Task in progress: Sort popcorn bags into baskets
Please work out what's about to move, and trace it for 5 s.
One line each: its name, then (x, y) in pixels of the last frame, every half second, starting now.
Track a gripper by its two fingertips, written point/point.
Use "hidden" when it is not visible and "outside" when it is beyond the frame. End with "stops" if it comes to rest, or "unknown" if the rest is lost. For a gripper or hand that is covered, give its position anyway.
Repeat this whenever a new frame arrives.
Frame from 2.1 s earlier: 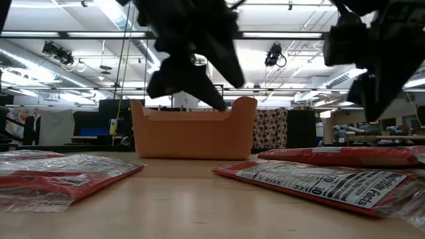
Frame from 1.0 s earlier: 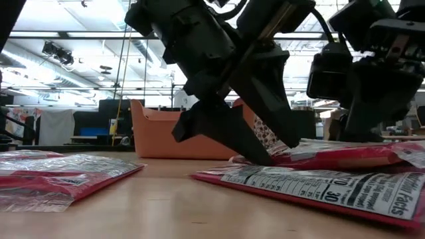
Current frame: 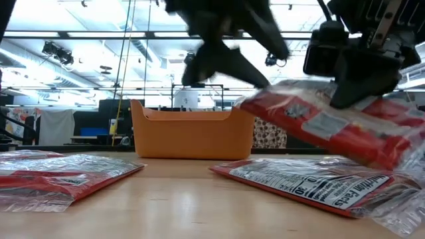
red popcorn bag: (335, 125) (288, 73) (260, 41) hidden hidden hidden hidden (189, 131) hidden hidden hidden
robot's left gripper: (269, 86)/(289, 60) (203, 31)/(211, 15) (186, 7)/outside outside outside (214, 3)/(215, 0) (192, 80)/(193, 80) (186, 119)/(186, 121) (187, 85)/(188, 71) (115, 108)/(110, 91) (46, 134)/(32, 123)
robot's right gripper: (332, 106)/(331, 109) (291, 53)/(290, 56) (261, 20)/(260, 22) outside outside outside outside/(275, 7) outside/(278, 3) (300, 25)/(299, 38) (327, 47)/(321, 63) (310, 37)/(308, 55)

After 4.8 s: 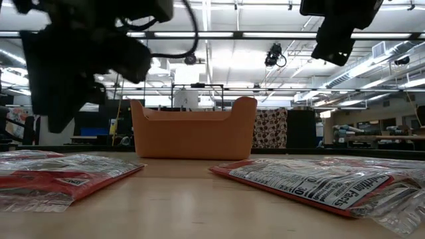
red popcorn bag: (324, 185) (324, 185) (324, 185) (328, 188) (334, 193) (340, 199) (342, 201) (334, 202) (320, 202) (317, 202) (316, 200)
red popcorn bag: hidden hidden hidden hidden hidden (369, 159) (369, 159) (361, 160) (340, 157) (326, 141) (313, 121)
robot's left gripper: (55, 132)/(42, 117) (65, 142)/(48, 136) (123, 140)/(111, 127) (204, 163)/(207, 150) (253, 191)/(271, 180) (257, 189)/(277, 178) (254, 157)/(270, 139) (266, 156)/(290, 119) (264, 160)/(291, 125) (277, 146)/(280, 142) (271, 78)/(271, 77)
robot's right gripper: (320, 39)/(316, 56) (290, 47)/(290, 65) (371, 109)/(375, 123) outside (416, 149)/(424, 180) (376, 125)/(382, 154) outside/(400, 119) outside/(403, 179) (339, 162)/(333, 167) (345, 132)/(338, 142) (347, 68)/(342, 77)

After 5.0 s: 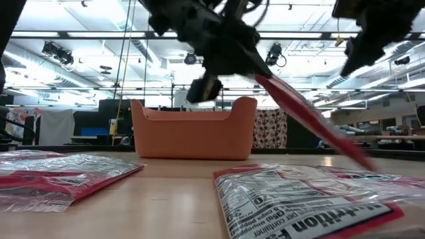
red popcorn bag: (316, 200) (316, 200) (316, 200) (316, 200) (316, 200) (316, 200) (316, 200) (322, 195) (319, 182) (294, 171) (293, 170)
red popcorn bag: (313, 121) (276, 74) hidden hidden hidden hidden hidden hidden hidden hidden hidden
robot's left gripper: (271, 78)/(271, 77) (260, 34)/(260, 33) (188, 75)/(189, 75) (170, 111)/(174, 110) (160, 97)/(170, 92) (150, 68)/(158, 52) (76, 87)/(66, 64) (32, 121)/(9, 99) (50, 104)/(39, 71) (154, 108)/(170, 79) (203, 145)/(224, 120)
robot's right gripper: (347, 68)/(342, 77) (332, 40)/(328, 49) (336, 35)/(331, 46) (330, 29)/(327, 41) (331, 29)/(325, 42) (320, 21)/(310, 40) (343, 32)/(322, 59) (347, 87)/(313, 114) (304, 160)/(294, 156) (310, 108)/(307, 116) (307, 134)/(318, 151)

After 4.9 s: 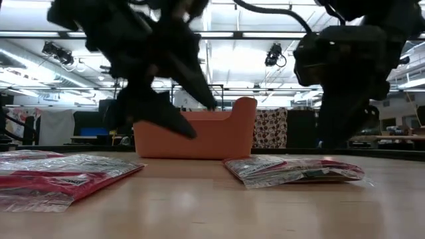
red popcorn bag: (294, 171) (287, 166) (280, 161) (276, 154) (272, 145) (282, 144) (271, 84) (282, 9) (267, 23) (251, 37) (232, 52)
robot's left gripper: (195, 135)/(215, 110) (216, 176)/(239, 152) (217, 176)/(240, 153) (217, 176)/(240, 154) (219, 174)/(242, 152) (215, 157)/(237, 128) (199, 49)/(215, 5) (243, 9)/outside (255, 11)/outside (256, 13)/(256, 10) (221, 50)/(222, 48)
robot's right gripper: (315, 137)/(322, 150) (292, 150)/(312, 169) (259, 121)/(274, 149) (262, 98)/(270, 126) (261, 106)/(269, 128) (265, 121)/(268, 129) (269, 72)/(269, 74) (288, 4)/(288, 5) outside/(281, 2) (279, 2)/(279, 12) (308, 24)/(308, 39)

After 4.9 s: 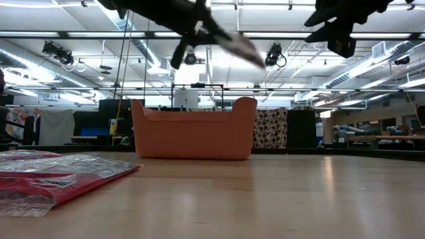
red popcorn bag: (239, 48) (202, 67) (189, 92) (196, 118) (196, 127) stops
red popcorn bag: (49, 181) (49, 181) (49, 181) (49, 181) (55, 181) (69, 183) (83, 184) (197, 168) (242, 162) (242, 159) (241, 143)
robot's left gripper: (232, 41)/(234, 39) (200, 63)/(201, 62) (183, 102)/(183, 103) (200, 105)/(202, 109) (201, 60)/(204, 37) (112, 90)/(120, 70) (113, 181)/(116, 180) (245, 135)/(263, 124) (238, 134)/(239, 140) (243, 151)/(238, 163) (237, 158)/(237, 159)
robot's right gripper: (306, 26)/(306, 40) (303, 31)/(304, 44) (289, 54)/(293, 63) (284, 58)/(288, 69) (286, 46)/(288, 58) (299, 37)/(295, 54) (323, 28)/(315, 48) (342, 69)/(335, 82) (329, 98)/(326, 109) (319, 91)/(319, 104) (324, 88)/(323, 103)

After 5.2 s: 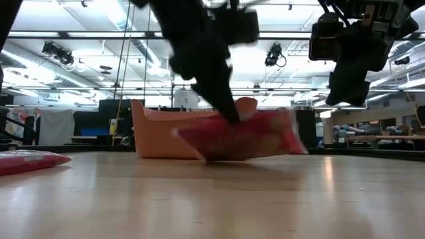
red popcorn bag: (240, 136) (226, 127) (211, 118) (196, 110) (190, 122) stops
red popcorn bag: (20, 162) (20, 162) (20, 162) (20, 162) (20, 162) (20, 162) (27, 165) (34, 169) (108, 171) (212, 173) (212, 173)
robot's left gripper: (237, 125)/(237, 125) (209, 17)/(209, 17) (199, 83)/(199, 84) (201, 93)/(201, 94) (200, 88)/(204, 89) (148, 54)/(149, 38) outside outside (99, 147)/(114, 141) (154, 113)/(164, 104) (155, 140)/(152, 143)
robot's right gripper: (330, 88)/(328, 103) (322, 81)/(320, 97) (312, 71)/(312, 88) (315, 66)/(316, 85) (310, 60)/(310, 80) (307, 55)/(305, 75) (304, 45)/(302, 66) (308, 42)/(306, 64) (306, 40)/(304, 62) (310, 39)/(304, 61) (309, 44)/(305, 65)

